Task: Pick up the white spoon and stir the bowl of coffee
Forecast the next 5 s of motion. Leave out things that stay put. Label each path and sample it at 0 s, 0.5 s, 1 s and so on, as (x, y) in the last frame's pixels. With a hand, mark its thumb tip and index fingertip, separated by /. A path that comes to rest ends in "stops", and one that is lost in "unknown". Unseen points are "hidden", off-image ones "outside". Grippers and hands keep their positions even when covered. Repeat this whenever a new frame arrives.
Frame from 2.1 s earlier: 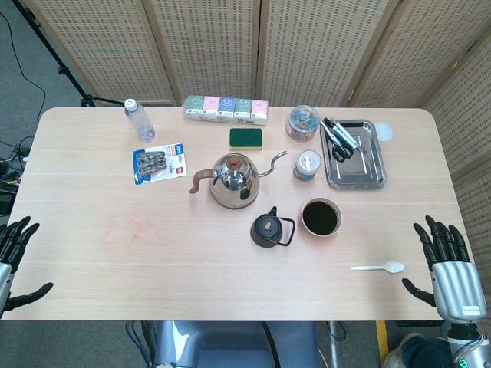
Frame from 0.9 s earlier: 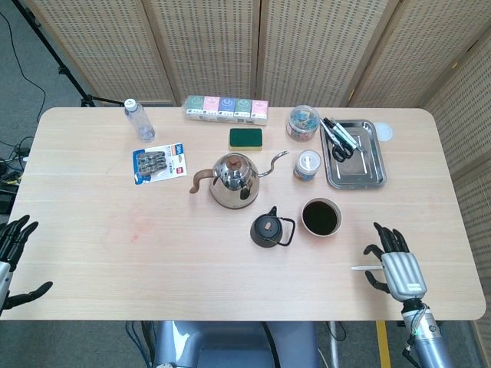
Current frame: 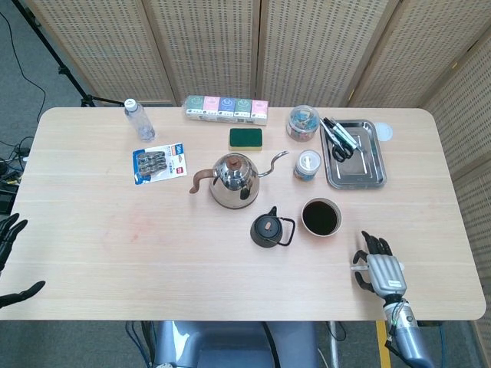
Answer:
white plastic spoon: (379, 268) (379, 268) (379, 268) (379, 268) (379, 268) (379, 266) (376, 260) (368, 247) (341, 223) (314, 216) (313, 217)
left robot hand: (44, 282)/(27, 221) (44, 282)/(28, 221) (46, 282)/(30, 220) (47, 281)/(31, 220) (48, 281)/(32, 220) (48, 281)/(32, 220) (50, 281)/(34, 220) (51, 282)/(37, 221) (52, 282)/(39, 221) (50, 278)/(35, 217) (51, 274)/(35, 214)
right robot hand: (356, 272)/(354, 262) (357, 271)/(355, 261) (357, 271)/(356, 263) (358, 270)/(357, 263) (358, 270)/(357, 264) (359, 270)/(358, 266) (359, 265)/(358, 260) (354, 251)/(354, 245) (331, 226)/(331, 219) (305, 218)/(303, 212) (305, 217)/(303, 211)

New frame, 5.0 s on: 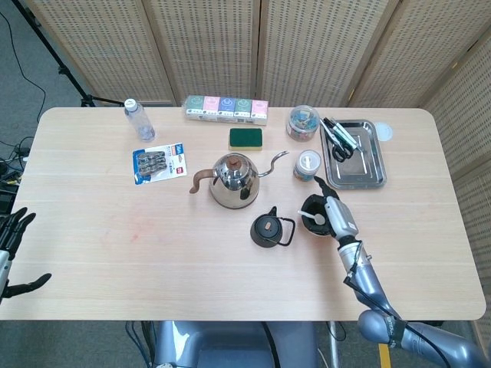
white plastic spoon: (313, 217) (312, 213) (317, 209) (322, 217) (316, 213) (325, 210) (319, 217) (321, 208) (326, 221) (319, 218) (325, 211)
left robot hand: (51, 274)/(35, 214) (51, 274)/(37, 213) (54, 273)/(41, 212) (58, 274)/(46, 214) (57, 273)/(44, 213) (57, 273)/(45, 213) (58, 274)/(46, 214) (57, 273)/(46, 214) (59, 276)/(49, 216) stops
right robot hand: (305, 217)/(303, 211) (308, 214)/(305, 209) (313, 209)/(312, 202) (317, 218)/(316, 211) (312, 214)/(310, 207) (322, 210)/(321, 203) (315, 217)/(314, 210) (317, 208)/(317, 202) (324, 223)/(323, 216) (315, 219)/(315, 212) (323, 212)/(323, 205)

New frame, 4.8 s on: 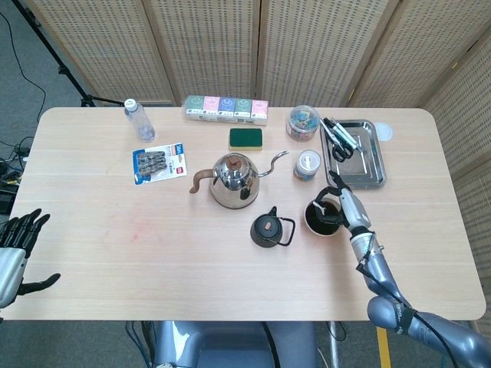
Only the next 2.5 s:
white plastic spoon: (320, 208) (333, 215) (328, 213) (326, 215) (313, 226) (312, 226)
right robot hand: (318, 209)/(317, 202) (332, 217)/(331, 210) (327, 215)/(326, 208) (327, 216)/(330, 201) (330, 229)/(343, 181) (356, 238)/(364, 186)

